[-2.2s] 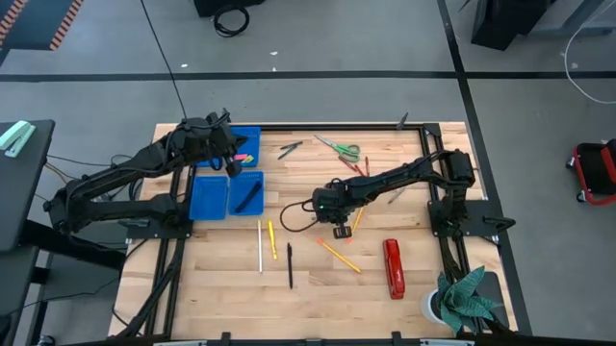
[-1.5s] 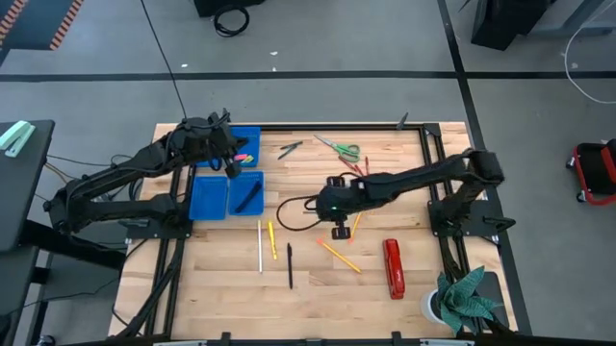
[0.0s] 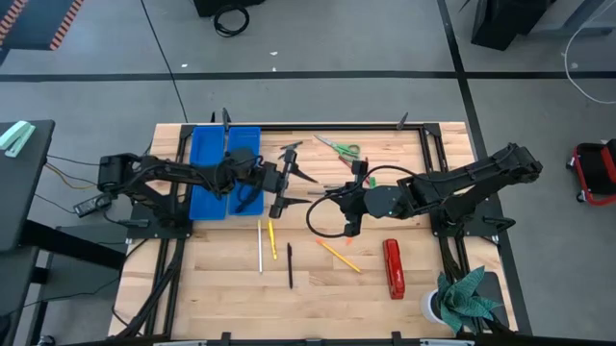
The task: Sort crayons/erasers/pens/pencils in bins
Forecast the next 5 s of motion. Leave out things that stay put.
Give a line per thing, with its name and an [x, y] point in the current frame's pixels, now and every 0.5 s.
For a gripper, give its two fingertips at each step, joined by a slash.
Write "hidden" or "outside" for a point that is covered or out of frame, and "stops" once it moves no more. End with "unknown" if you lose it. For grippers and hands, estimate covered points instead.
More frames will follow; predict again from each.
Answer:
blue-gray crayon: [320, 193] [320, 194] [321, 194] [321, 194] [320, 193] [320, 193] [320, 193] [320, 187] [312, 171] [299, 160] hidden
robot's left gripper: [318, 184]/[312, 203] [317, 196]/[312, 210] [317, 195]/[312, 210] [319, 189]/[315, 208] [318, 194]/[316, 207] [319, 192]/[318, 199] [319, 189]/[319, 193] [320, 188]/[320, 190] [318, 169]/[319, 172] [285, 154]/[286, 157] [243, 148]/[245, 150]
robot's right gripper: [326, 195]/[326, 192] [326, 195]/[326, 192] [326, 195]/[326, 192] [326, 194]/[326, 191] [326, 193]/[326, 190] [326, 194]/[326, 191] [325, 196]/[326, 193] [328, 200]/[329, 193] [344, 203]/[345, 196] [353, 217]/[354, 211] [336, 196]/[338, 190]

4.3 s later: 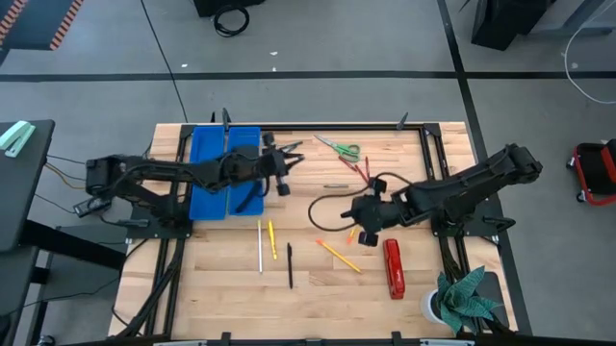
robot's left gripper: [303, 157]/[303, 159] [258, 152]/[259, 154] [230, 145]/[231, 146] [222, 142]/[224, 143] [213, 133]/[215, 134] [211, 131]/[213, 132] [210, 134]/[213, 135] [212, 134]/[214, 135] [214, 135]/[220, 138] [221, 135]/[230, 142] [223, 133]/[231, 138]
robot's right gripper: [352, 214]/[353, 208] [345, 210]/[346, 204] [337, 183]/[339, 178] [338, 175]/[341, 171] [332, 159]/[335, 154] [326, 139]/[329, 134] [326, 142]/[328, 137] [328, 145]/[330, 140] [329, 147]/[331, 142] [336, 147]/[338, 142] [335, 148]/[337, 143]

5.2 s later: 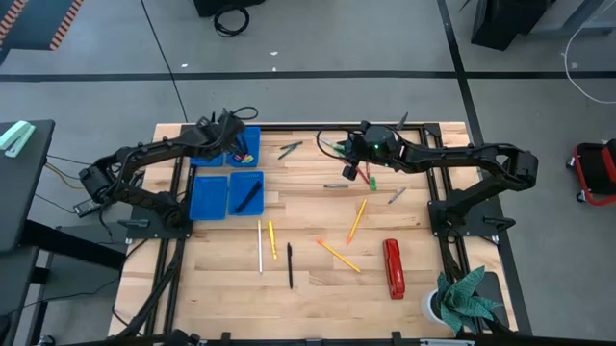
robot's left gripper: [224, 133]/[232, 139] [253, 131]/[259, 139] [258, 135]/[263, 143] [263, 136]/[267, 144] [269, 131]/[272, 139] [267, 129]/[270, 136] [266, 128]/[269, 134] [266, 128]/[269, 134] [266, 128]/[269, 134] [267, 126]/[270, 132] [298, 137]/[300, 144]
robot's right gripper: [335, 149]/[337, 144] [342, 175]/[343, 170] [334, 164]/[336, 158] [335, 180]/[335, 175] [337, 195]/[337, 190] [339, 188]/[339, 182] [345, 189]/[345, 183] [345, 189]/[345, 183] [344, 188]/[345, 186] [340, 188]/[341, 186] [335, 174]/[335, 171]

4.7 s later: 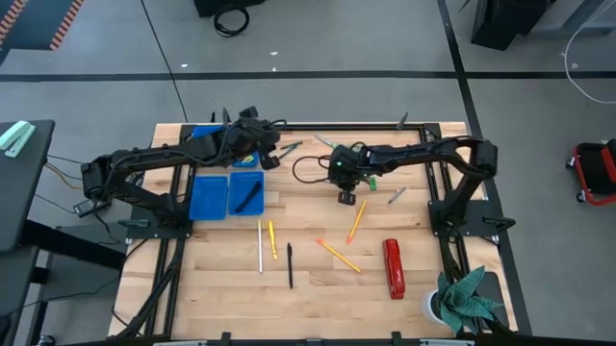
gray crayon: [334, 183] hidden [316, 159] [312, 159] [308, 160] [305, 159] [305, 155] [305, 154] [305, 155] [305, 145] [292, 136]
robot's left gripper: [278, 128]/[280, 134] [296, 134]/[297, 141] [297, 140]/[297, 151] [302, 147]/[301, 165] [305, 150]/[305, 164] [305, 150]/[306, 163] [307, 152]/[307, 162] [307, 154]/[307, 160] [307, 154]/[307, 156] [304, 144]/[305, 146] [292, 132]/[293, 135]
robot's right gripper: [337, 185]/[337, 183] [338, 165]/[338, 163] [326, 165]/[326, 162] [317, 162]/[317, 159] [310, 166]/[310, 163] [309, 163]/[309, 160] [309, 159]/[309, 157] [309, 156]/[310, 154] [310, 159]/[310, 156] [310, 159]/[311, 154] [313, 164]/[314, 157]

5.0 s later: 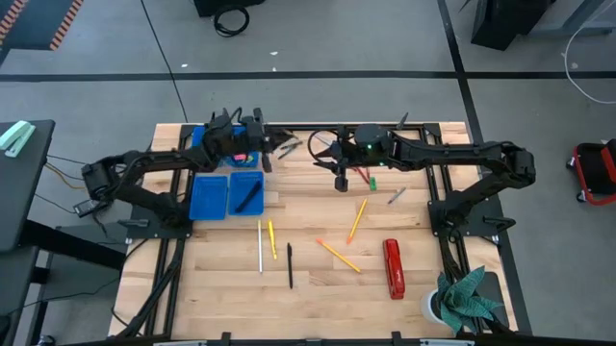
robot's left gripper: [292, 132]/[293, 135] [261, 122]/[262, 124] [226, 115]/[229, 116] [215, 117]/[218, 118] [215, 127]/[218, 128] [217, 135]/[219, 136] [216, 143]/[219, 145] [213, 142]/[220, 146] [216, 133]/[222, 137] [244, 126]/[248, 132] [247, 129]/[252, 135]
robot's right gripper: [313, 164]/[314, 157] [315, 181]/[316, 175] [313, 194]/[313, 189] [312, 194]/[312, 188] [312, 194]/[312, 188] [312, 195]/[311, 189] [311, 194]/[310, 188] [311, 194]/[310, 188] [314, 181]/[315, 175] [335, 171]/[337, 165] [348, 163]/[351, 158]

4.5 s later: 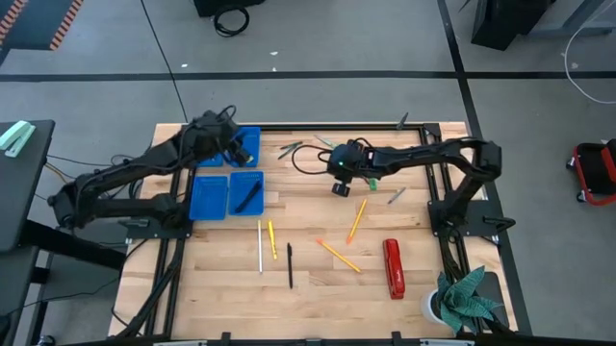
dark red crayon: hidden hidden hidden [347, 163] [345, 166] [342, 170] [338, 177] [334, 185] [329, 190] stops
robot's right gripper: [335, 171]/[337, 165] [348, 163]/[351, 158] [348, 165]/[350, 160] [345, 171]/[348, 166] [343, 174]/[345, 169] [344, 171]/[344, 170] [338, 171]/[338, 170] [335, 174]/[335, 174] [330, 191]/[331, 185] [333, 195]/[334, 190] [340, 195]/[341, 192]

